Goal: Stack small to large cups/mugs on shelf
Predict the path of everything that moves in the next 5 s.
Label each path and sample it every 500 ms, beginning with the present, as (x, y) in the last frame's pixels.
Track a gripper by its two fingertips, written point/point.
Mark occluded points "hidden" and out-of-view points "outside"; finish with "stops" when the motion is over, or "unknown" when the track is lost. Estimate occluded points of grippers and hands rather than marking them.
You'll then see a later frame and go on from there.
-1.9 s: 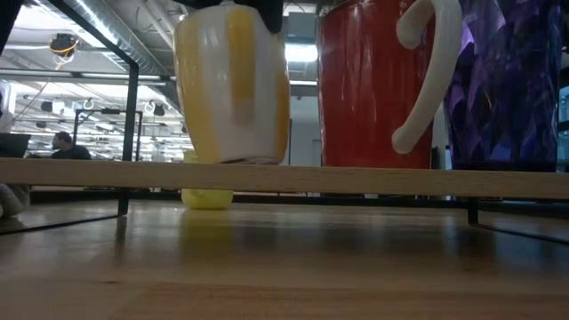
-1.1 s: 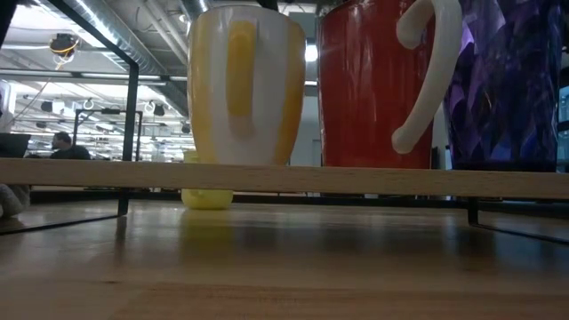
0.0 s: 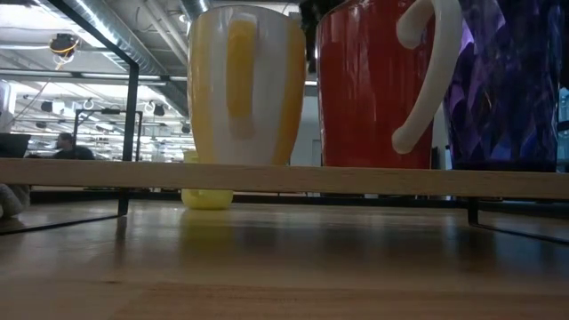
black robot gripper: (310, 69)/(356, 58) (165, 20)/(222, 0) (148, 15)/(203, 18) (185, 31)/(243, 25) (180, 23)/(235, 19) (179, 44)/(231, 37) (178, 65)/(227, 54) (185, 99)/(236, 87) (190, 130)/(243, 121) (197, 150)/(242, 145) (204, 157)/(238, 155)

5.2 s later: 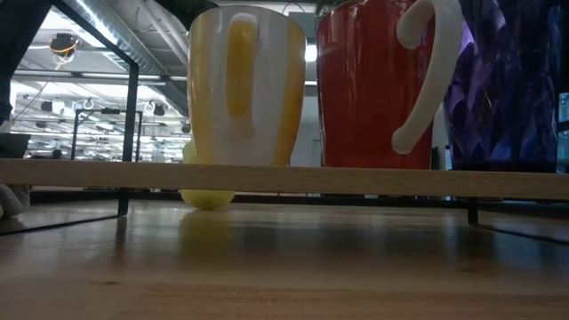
small pale yellow cup: (210, 176) (208, 180) (210, 180) (208, 170) (196, 130) (178, 87) (156, 69) (123, 76) (109, 88) (112, 92) (115, 94)
black robot gripper: (206, 158)/(236, 157) (209, 161)/(231, 161) (211, 161)/(232, 161) (207, 150)/(229, 150) (193, 107)/(217, 107) (174, 59)/(202, 59) (154, 34)/(185, 34) (130, 38)/(165, 42) (124, 53)/(160, 58) (128, 57)/(169, 63) (137, 49)/(179, 56)

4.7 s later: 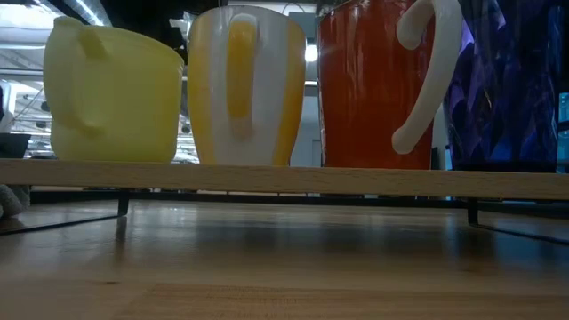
black robot gripper: (130, 58)/(173, 64) (142, 43)/(183, 51) outside outside outside outside outside (17, 33)/(42, 37) (61, 47)/(103, 37) (40, 77)/(82, 63) (37, 82)/(81, 68)

